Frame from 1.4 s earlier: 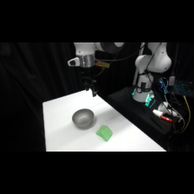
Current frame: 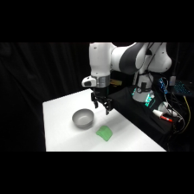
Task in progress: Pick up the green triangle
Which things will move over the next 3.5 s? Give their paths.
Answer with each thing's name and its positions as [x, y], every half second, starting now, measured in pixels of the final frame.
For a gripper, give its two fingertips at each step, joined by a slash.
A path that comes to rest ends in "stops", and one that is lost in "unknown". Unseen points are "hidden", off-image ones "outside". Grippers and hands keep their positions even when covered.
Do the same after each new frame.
green triangle: [105, 133] [105, 133] [105, 133] [104, 133] [104, 133] [104, 131] [103, 124] [103, 117]
robot gripper: [96, 108]/[107, 115] [98, 117]/[108, 124] [99, 124]/[109, 131] [100, 129]/[108, 134] [101, 131]/[106, 135] [103, 130]/[105, 132] [102, 123]/[105, 125] [102, 116]/[105, 118]

